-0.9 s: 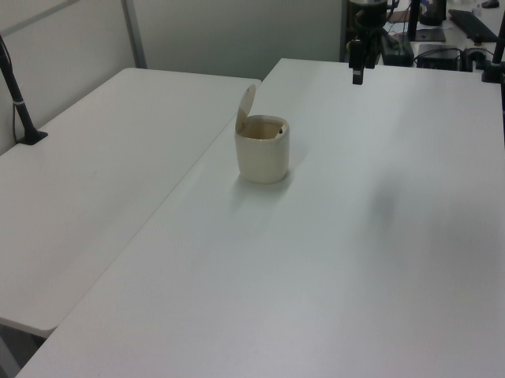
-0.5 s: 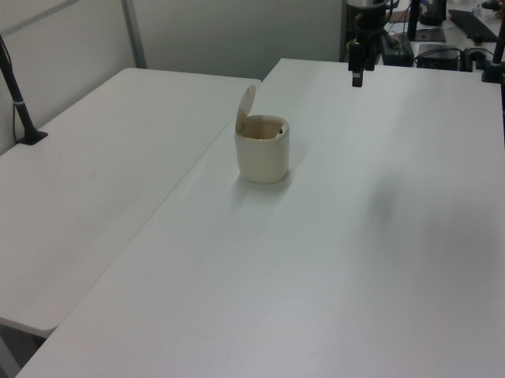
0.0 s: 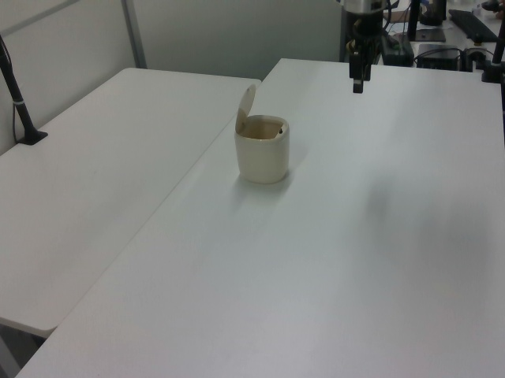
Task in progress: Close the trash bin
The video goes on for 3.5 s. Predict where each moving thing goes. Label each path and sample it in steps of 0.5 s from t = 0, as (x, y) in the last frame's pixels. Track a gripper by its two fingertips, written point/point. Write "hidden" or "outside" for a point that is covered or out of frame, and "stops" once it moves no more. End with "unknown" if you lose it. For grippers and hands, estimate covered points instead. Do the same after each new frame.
cream trash bin lid: (246, 108) (246, 108) (246, 108) (246, 108) (255, 113) (262, 125) stops
gripper: (366, 80)/(358, 92) (312, 86)/(311, 86) (258, 65)/(258, 65) (238, 79)/(238, 79) (254, 105)/(254, 105) (268, 127)/(268, 127) (269, 127)/(268, 127) (315, 108)/(306, 118)

